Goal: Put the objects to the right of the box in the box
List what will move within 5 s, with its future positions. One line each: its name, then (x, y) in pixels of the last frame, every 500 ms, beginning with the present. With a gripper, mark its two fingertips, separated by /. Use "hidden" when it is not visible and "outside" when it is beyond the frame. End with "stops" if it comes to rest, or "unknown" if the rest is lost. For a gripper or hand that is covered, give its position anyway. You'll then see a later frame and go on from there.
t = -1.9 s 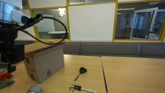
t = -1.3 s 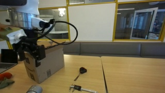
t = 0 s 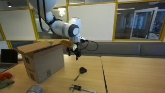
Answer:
black tape measure: (83, 70) (83, 70) (83, 70) (83, 70) (83, 70) (83, 70) (83, 70) (84, 68) (86, 59) (85, 47) (80, 39)
gripper: (77, 60)/(70, 57) (80, 62)/(74, 58) (82, 66)/(76, 62) (83, 70)/(78, 65) (84, 72)/(79, 67) (85, 73)/(80, 68) (85, 73)/(81, 69) (85, 72)/(82, 69) (88, 61)/(84, 57) (87, 48)/(83, 45) (82, 41)/(78, 38)

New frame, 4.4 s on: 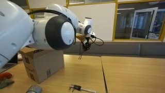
black tape measure: (86, 48) (82, 41) (73, 35) (59, 33) (42, 35) (36, 37) hidden hidden hidden hidden hidden
gripper: (87, 50)/(84, 47) (83, 42)/(79, 40) (76, 36)/(71, 35) (62, 34)/(57, 33) (43, 35)/(36, 34) (40, 42)/(33, 41) (44, 47)/(36, 46) (47, 47)/(39, 45) (47, 44)/(39, 43) (52, 50)/(45, 47) (60, 61)/(56, 56)

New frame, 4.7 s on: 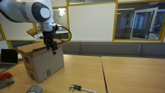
gripper: (55, 54)/(49, 50) (62, 65)/(59, 58) (65, 73)/(66, 65) (68, 80)/(72, 71) (73, 87)/(77, 78) (79, 87)/(81, 78) (79, 88)/(81, 80) (76, 90)/(79, 82) (76, 91)/(78, 83) (76, 90)/(78, 84) (77, 88)/(78, 85)

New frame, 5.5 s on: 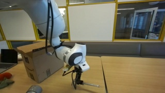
digital caliper: (84, 83) (78, 67) (73, 51) (67, 40) (60, 35) (56, 35) (51, 37) (47, 42) hidden hidden hidden
gripper: (78, 85)/(79, 81) (77, 70)/(78, 67) (70, 53)/(70, 51) (62, 44)/(61, 42) (57, 38)/(56, 37) (54, 38)/(52, 36) (49, 40)/(47, 38) (45, 45)/(43, 43) (45, 49)/(41, 47) (47, 48)/(40, 45) (49, 44)/(44, 41)

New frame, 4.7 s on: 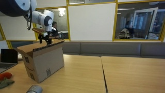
gripper: (48, 47)/(42, 44) (49, 43)/(44, 41) (46, 50)/(43, 46) (42, 49)/(41, 45) (32, 57)/(32, 52) (27, 65)/(28, 59) (31, 73)/(34, 65) (30, 81)/(35, 73) (30, 87)/(36, 77) (30, 91)/(36, 81) outside/(35, 83)

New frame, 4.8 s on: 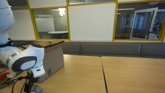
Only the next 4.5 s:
gray duct tape roll: (34, 91) (36, 90) (37, 89) (43, 85) (54, 75) (57, 54) (50, 35) (47, 31) (46, 33) (43, 40)
gripper: (29, 92)/(35, 83) outside/(35, 84) (30, 92)/(34, 87) (37, 87)/(41, 81) (51, 79)/(53, 74) (55, 55)/(55, 51) (46, 34)/(45, 31) (45, 31)/(43, 29) (44, 34)/(41, 33) (43, 40)/(40, 38)

